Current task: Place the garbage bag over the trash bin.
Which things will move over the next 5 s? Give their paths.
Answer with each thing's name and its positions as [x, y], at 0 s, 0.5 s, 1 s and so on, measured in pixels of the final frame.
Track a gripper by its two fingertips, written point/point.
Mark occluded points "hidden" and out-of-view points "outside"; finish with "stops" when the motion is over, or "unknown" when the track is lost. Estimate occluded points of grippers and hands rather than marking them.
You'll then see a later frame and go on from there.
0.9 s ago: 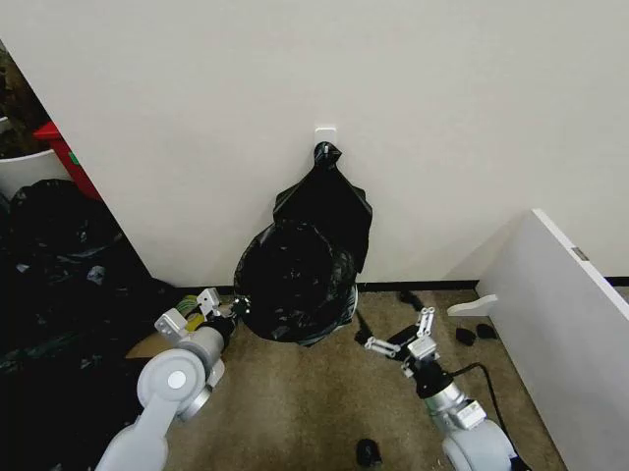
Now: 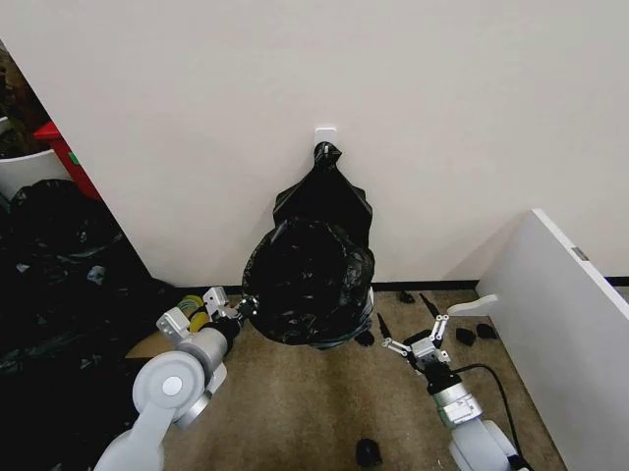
black garbage bag: [309, 282] [306, 280] [308, 276] [305, 276] [301, 273] [322, 286] [343, 300] [342, 302] stops
round white trash bin: [311, 286] [308, 283] [311, 280] [307, 279] [302, 274] [322, 285] [343, 296] stops
robot's left gripper: [262, 294]/[262, 293] [259, 292]/[259, 292] [263, 287]/[263, 287] [261, 288]/[261, 287] [249, 271]/[249, 271] [279, 278]/[280, 278] [293, 281]/[293, 281] [288, 279]/[288, 279] stops
robot's right gripper: [417, 296]/[380, 315] [402, 295]/[365, 316] [401, 298]/[364, 320] [423, 290]/[386, 311] [392, 276]/[358, 287] [341, 291]/[328, 297] [338, 303]/[338, 303] [352, 288]/[351, 288] [343, 280]/[343, 280] [342, 312]/[342, 312] [349, 305]/[349, 305]

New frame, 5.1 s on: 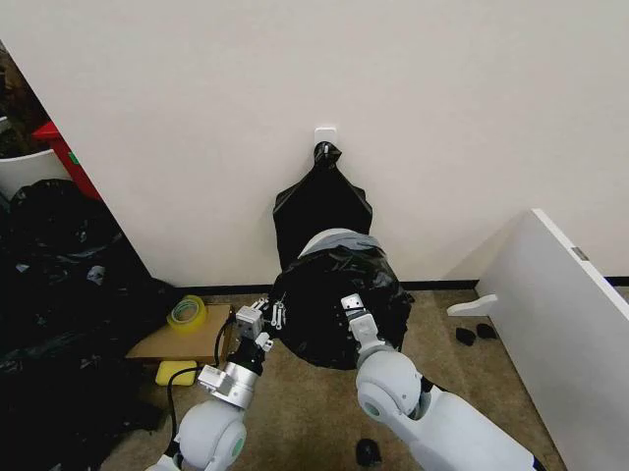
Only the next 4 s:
black garbage bag: [340, 304] [336, 304] [338, 307] [338, 308] [329, 302] [325, 313] [317, 358] [315, 368] [314, 369]
round white trash bin: [338, 298] [336, 299] [338, 301] [338, 302] [329, 297] [325, 314] [317, 363] [315, 374] [315, 375]
robot's left gripper: [284, 279]/[284, 280] [284, 282]/[284, 282] [287, 284]/[287, 284] [286, 284]/[286, 284] [275, 280]/[275, 280] [269, 288]/[269, 288] [269, 355]/[271, 355] [243, 364]/[265, 357] [204, 285]/[252, 284]
robot's right gripper: [350, 301]/[350, 301] [325, 284]/[325, 284] [335, 269]/[334, 269] [339, 273]/[339, 273] [299, 284]/[288, 293] [342, 266]/[301, 296] [443, 242]/[382, 249] [441, 254]/[380, 262] [490, 276]/[431, 268]

